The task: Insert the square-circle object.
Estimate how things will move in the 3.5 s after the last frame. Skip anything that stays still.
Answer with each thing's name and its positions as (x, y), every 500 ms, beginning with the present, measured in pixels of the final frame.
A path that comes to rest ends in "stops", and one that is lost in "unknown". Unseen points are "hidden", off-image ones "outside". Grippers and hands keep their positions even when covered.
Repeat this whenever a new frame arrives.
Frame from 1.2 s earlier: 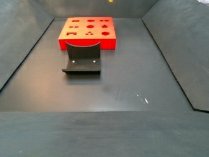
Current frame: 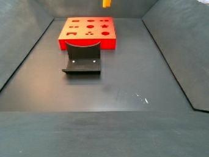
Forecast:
yellow two-pronged square-circle peg: (106, 3) (108, 5) (107, 6) (104, 7) (104, 8) (105, 9) (105, 9) (104, 11)

